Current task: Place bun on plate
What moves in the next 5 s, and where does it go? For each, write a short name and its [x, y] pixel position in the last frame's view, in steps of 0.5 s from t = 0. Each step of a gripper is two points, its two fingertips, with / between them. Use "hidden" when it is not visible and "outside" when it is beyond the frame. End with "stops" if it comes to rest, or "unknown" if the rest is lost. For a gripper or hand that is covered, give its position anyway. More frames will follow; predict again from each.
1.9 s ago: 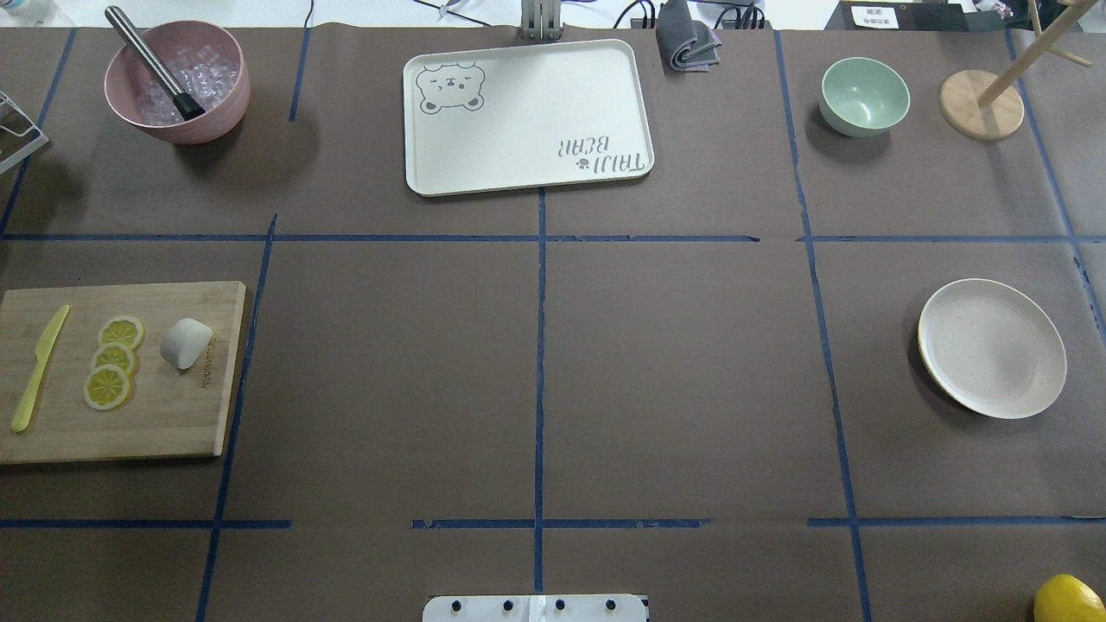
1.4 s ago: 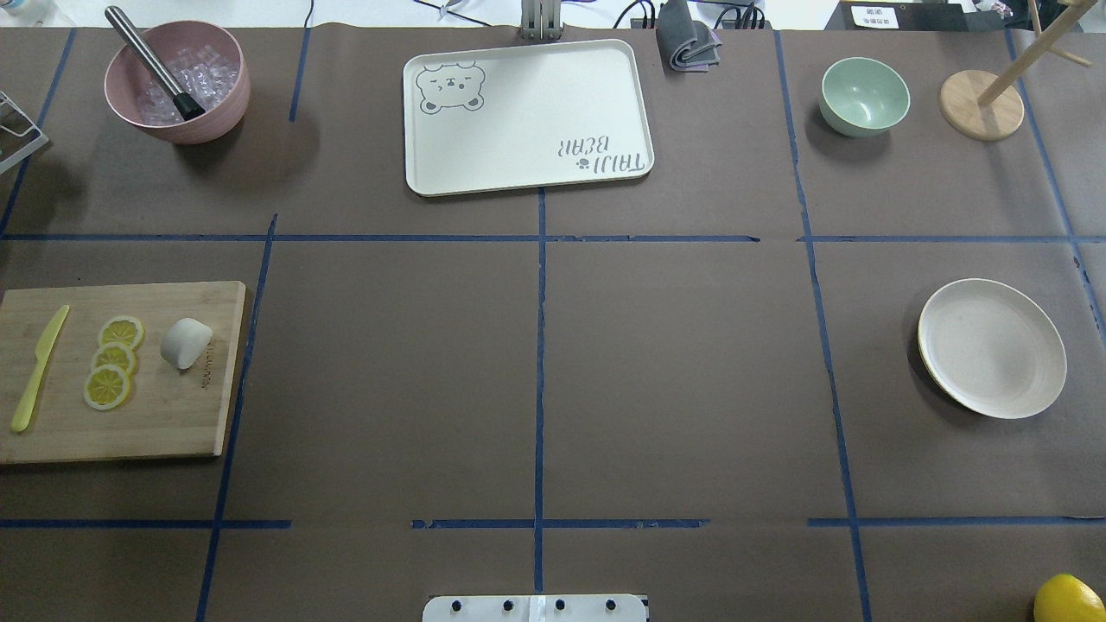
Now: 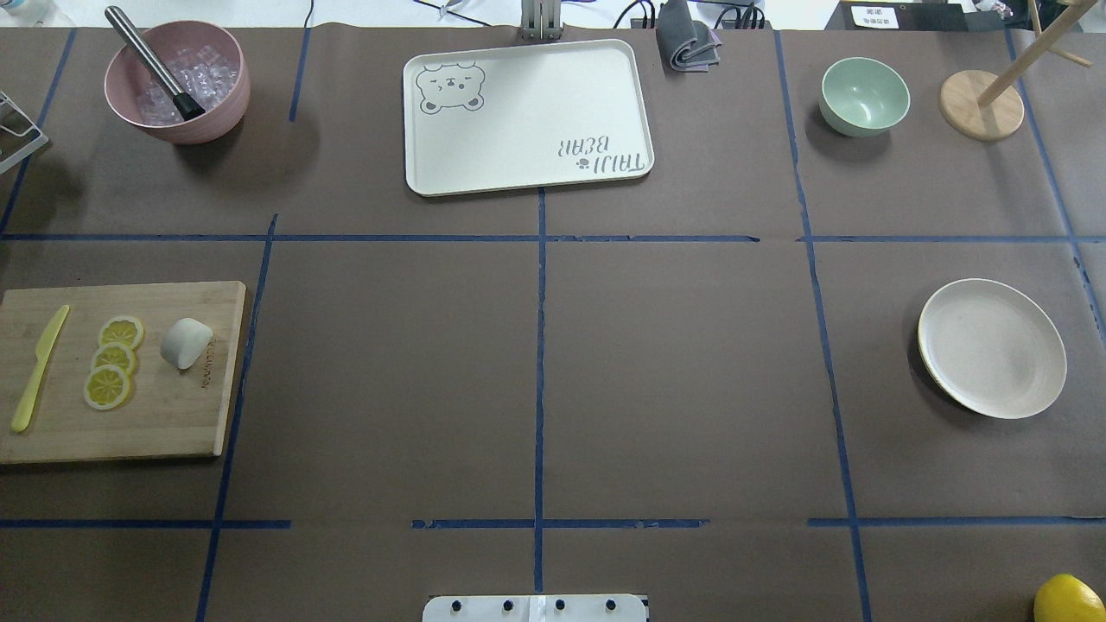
round white plate: [992, 347] [992, 347] [992, 347] [992, 347] [992, 347] [987, 347] [981, 347] [933, 330] [775, 290] [597, 314] [534, 331]
robot's right gripper: outside outside outside [1074, 353]/outside [1041, 340]/[1096, 340] [1028, 345]/[1079, 344] [1035, 348]/[1055, 348] [1026, 345]/[1029, 345] [903, 296]/[906, 297] [687, 324]/[689, 325] [603, 347]/[606, 348]

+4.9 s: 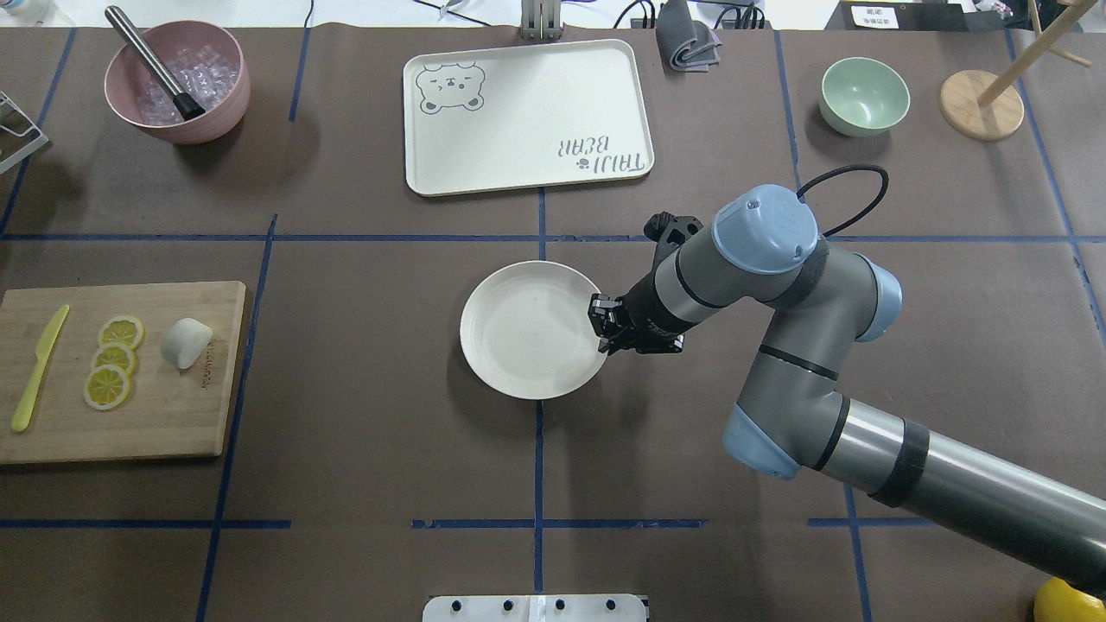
robot's left gripper: outside outside outside outside outside outside [53, 281]/[101, 316] [116, 304]/[165, 338] [141, 315]/[192, 348] [155, 321]/[204, 352] [167, 335]/[211, 363]
robot's right gripper: [610, 343]/[613, 344] [601, 351]/[603, 352] [604, 353]/[608, 355] [591, 342]/[624, 355] [651, 252]/[710, 286] [845, 220]/[904, 252] [961, 266]/[1022, 285] [971, 276]/[1034, 294] stops

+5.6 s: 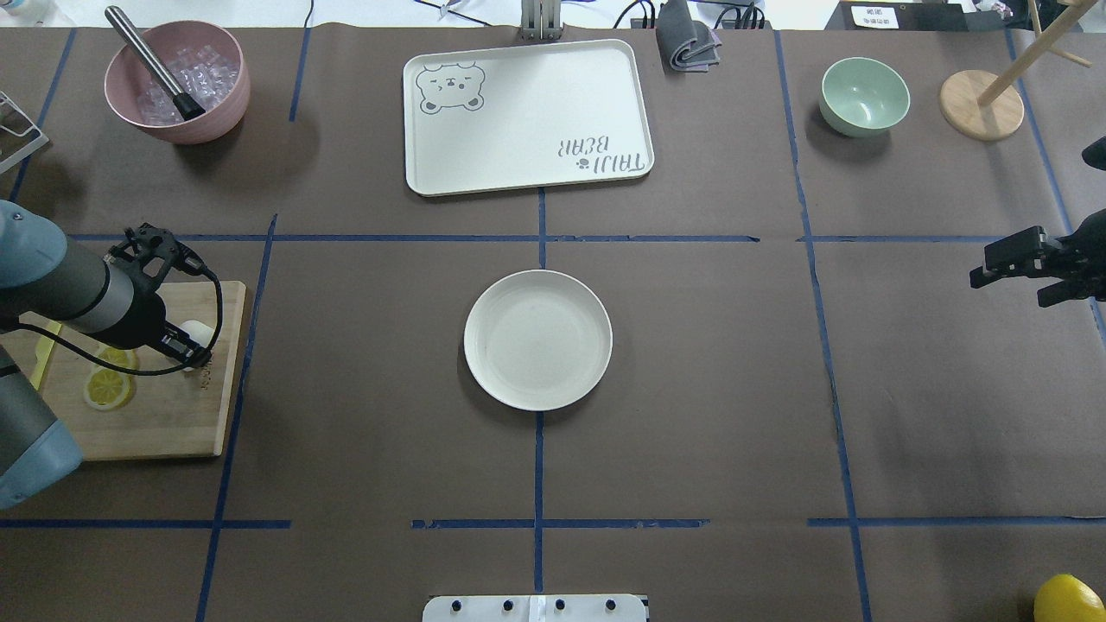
white bun: [190, 344] [235, 324] [382, 343] [508, 351] [542, 349] stops
robot's left gripper: [181, 343]/[207, 360] [213, 338]/[222, 342] [378, 344]/[388, 346] [523, 371]/[535, 372] [543, 356]/[555, 356] [538, 347]/[553, 348] [532, 347]/[555, 347] [520, 344]/[566, 346] [501, 332]/[567, 334] [393, 298]/[465, 312] [167, 253]/[239, 278]
robot's right gripper: [972, 282]/[1036, 299] [972, 283]/[1036, 300] [972, 283]/[1035, 299] [973, 283]/[1036, 300] [973, 283]/[1037, 300] [973, 282]/[1036, 299] [972, 282]/[1036, 299] [972, 283]/[1036, 300] [975, 285]/[1039, 302] [985, 285]/[1049, 302] [1050, 276]/outside

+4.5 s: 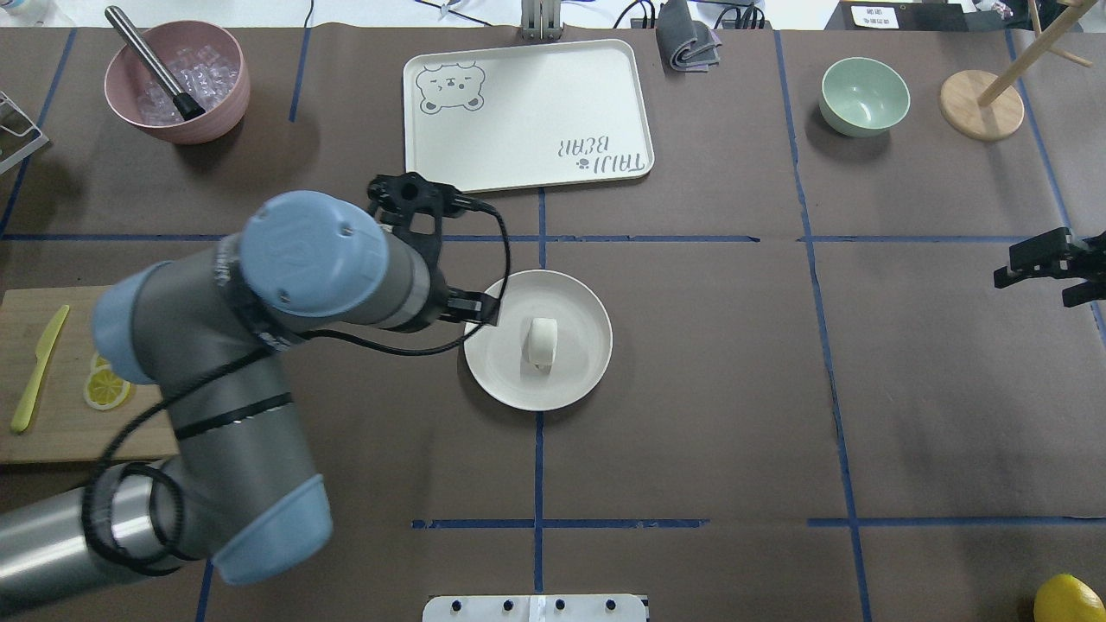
robot's left gripper: [407, 301]/[479, 314] [190, 258]/[262, 282] outside/[4, 242] outside outside outside outside outside outside outside outside
robot's right gripper: [982, 285]/[1046, 303] [1043, 275]/outside outside outside outside outside outside outside outside outside outside

